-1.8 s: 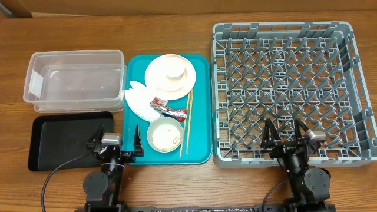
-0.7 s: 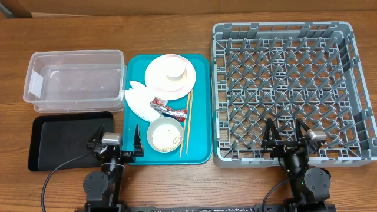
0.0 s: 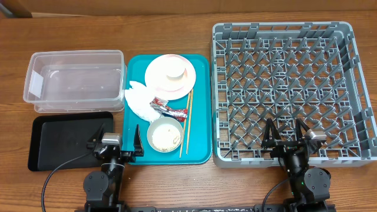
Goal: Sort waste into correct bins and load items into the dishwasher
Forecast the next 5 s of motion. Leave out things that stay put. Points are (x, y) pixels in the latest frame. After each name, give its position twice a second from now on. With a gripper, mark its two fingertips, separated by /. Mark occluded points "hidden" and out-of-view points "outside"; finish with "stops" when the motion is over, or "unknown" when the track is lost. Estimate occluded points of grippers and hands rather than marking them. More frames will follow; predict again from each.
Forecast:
robot's left gripper: (105, 123)/(137, 125) (105, 123)/(137, 125) (120, 122)/(150, 132) (119, 102)/(150, 108) (139, 94)/(159, 93) (116, 109)/(141, 100) (139, 108)/(161, 103) (157, 114)/(174, 108) (157, 111)/(169, 106) (158, 110)/(169, 106) (162, 112)/(162, 112)

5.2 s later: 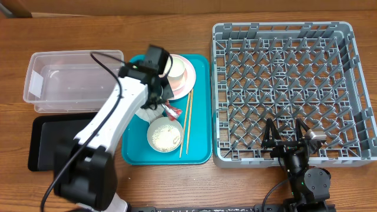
red foil wrapper: (167, 108) (100, 84) (95, 85) (91, 86) stops
crumpled white napkin: (144, 102) (144, 102) (144, 102) (144, 102) (144, 102) (144, 102) (144, 102) (145, 102) (140, 97) (110, 81) (98, 77)
robot's left gripper: (159, 99)/(159, 99) (88, 79)/(88, 79) (74, 85)/(98, 69) (116, 86)/(136, 74) (145, 115)/(167, 110) (143, 110)/(159, 103) (141, 114)/(157, 106) (145, 112)/(153, 108) (149, 100)/(149, 100) (115, 67)/(115, 67) (94, 78)/(94, 78)

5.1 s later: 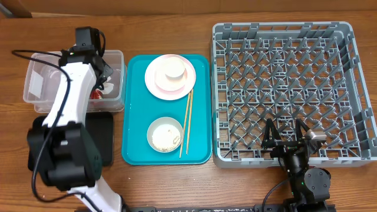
light grey bowl: (165, 134) (165, 134) (165, 134) (165, 134) (165, 134) (165, 134) (165, 134) (165, 134) (165, 134) (159, 130) (145, 123)
leftover white rice: (166, 137) (166, 137) (166, 137) (166, 137) (166, 137) (166, 137) (166, 137) (166, 137) (166, 137) (160, 133) (145, 126)
robot's left gripper: (95, 81)/(95, 81) (84, 91)/(106, 73) (124, 94)/(146, 85) (182, 110)/(192, 112) (187, 114)/(196, 116) (183, 130)/(190, 131) (181, 136)/(186, 137) (182, 136)/(185, 136) (182, 136)/(182, 136) (180, 134)/(180, 134) (161, 122)/(161, 122)

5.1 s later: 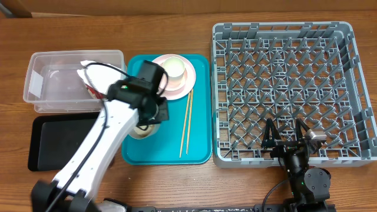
light grey bowl: (142, 121) (101, 119) (85, 119) (77, 119) (79, 114) (80, 110) (81, 107) (82, 107) (83, 107) (85, 109) (89, 109)
leftover white rice: (143, 124) (101, 122) (82, 123) (80, 132) (83, 136) (85, 136) stops
robot's left gripper: (157, 118)/(157, 118) (111, 108)/(111, 107) (85, 108)/(85, 108) (78, 113)/(78, 113) (73, 112)/(73, 112) (74, 109)/(74, 109) (74, 107)/(74, 107) (75, 107)/(75, 107) (76, 108)/(76, 108) (76, 108)/(76, 108) (80, 108)/(80, 108)

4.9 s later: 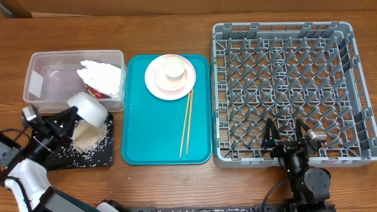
light grey bowl: (88, 110) (93, 107) (126, 109) (156, 114) (160, 122) stops
robot's left gripper: (77, 108)/(77, 108) (84, 105)/(84, 105) (101, 89)/(101, 89) (170, 116)/(170, 116) (171, 127)/(171, 127) (169, 121)/(173, 121) (170, 101)/(181, 100) (145, 51)/(153, 48) (163, 69)/(167, 67) (165, 74)/(165, 74) (164, 74)/(164, 74)

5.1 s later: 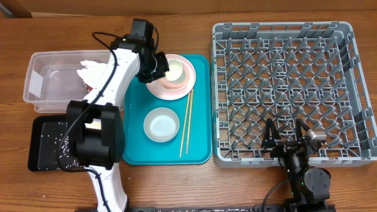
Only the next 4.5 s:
white cup: (174, 71) (179, 58) (193, 52) (208, 58) (232, 73) (233, 74) (234, 70) (245, 57) (247, 48) (240, 44)
robot's left gripper: (163, 74)/(164, 74) (168, 63)/(168, 63) (183, 58)/(183, 58) (198, 61)/(198, 61) (219, 73)/(219, 73) (221, 74)/(221, 74) (220, 74)/(221, 73) (171, 63)/(184, 56) (154, 66)/(179, 54) (154, 66)/(178, 54)
robot's right gripper: (269, 120)/(297, 119) (269, 119)/(297, 119) (258, 130)/(278, 115) (228, 98)/(241, 88) (225, 94)/(234, 75) (228, 86)/(236, 71) (231, 79)/(238, 70) (241, 79)/(253, 79) (241, 42)/(256, 42) (234, 47)/(248, 47)

